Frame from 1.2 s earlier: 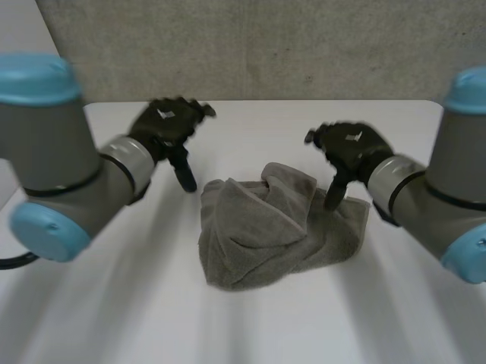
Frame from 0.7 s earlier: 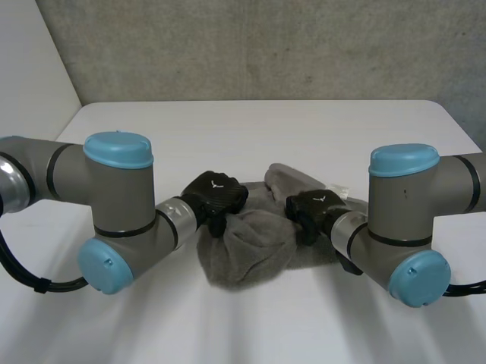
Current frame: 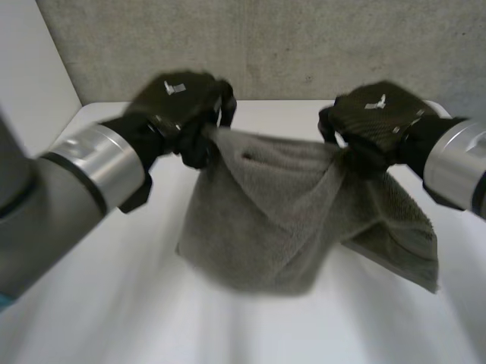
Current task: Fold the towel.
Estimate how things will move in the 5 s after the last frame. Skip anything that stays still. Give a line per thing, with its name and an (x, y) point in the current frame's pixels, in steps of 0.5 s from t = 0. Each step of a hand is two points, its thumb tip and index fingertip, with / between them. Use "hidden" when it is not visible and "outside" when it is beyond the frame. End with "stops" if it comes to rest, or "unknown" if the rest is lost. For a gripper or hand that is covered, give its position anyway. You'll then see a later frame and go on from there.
gray towel: (296, 212) (301, 270) (302, 285) (303, 285) (288, 237) (270, 188) (279, 243) (279, 245) (278, 245) (278, 244) (272, 204)
left black five-fingered robot hand: (204, 162)/(226, 126) (214, 230)/(242, 194) (207, 237)/(254, 184) (204, 273)/(251, 240) (192, 252)/(225, 228) (187, 211)/(206, 174) (219, 244)/(253, 161) (191, 279)/(244, 223) (199, 292)/(254, 238) (206, 275)/(243, 243) (162, 188)/(183, 158)
right black five-fingered robot hand: (350, 165)/(332, 146) (349, 246)/(316, 214) (353, 282)/(316, 231) (350, 236)/(329, 209) (357, 193)/(342, 172) (370, 174)/(354, 149) (379, 237)/(364, 214) (374, 251)/(358, 228) (372, 259)/(355, 231) (372, 261)/(353, 234) (411, 185)/(394, 160)

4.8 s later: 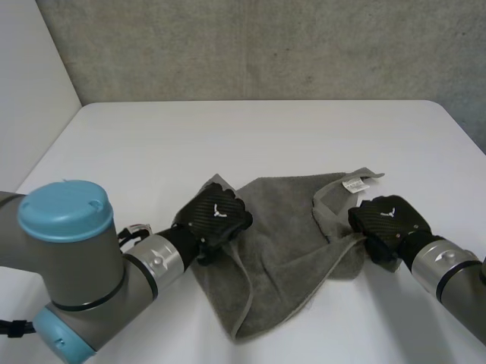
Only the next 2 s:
gray towel: (279, 244) (262, 144) (266, 201) (256, 130) (248, 168)
left black five-fingered robot hand: (210, 259)/(237, 236) (89, 82)/(102, 42) (135, 127)/(141, 112) (114, 119)/(118, 103) (105, 178)/(109, 160)
right black five-fingered robot hand: (374, 257)/(356, 231) (465, 76)/(450, 53) (377, 120)/(365, 99) (370, 129)/(351, 105) (355, 217)/(337, 192)

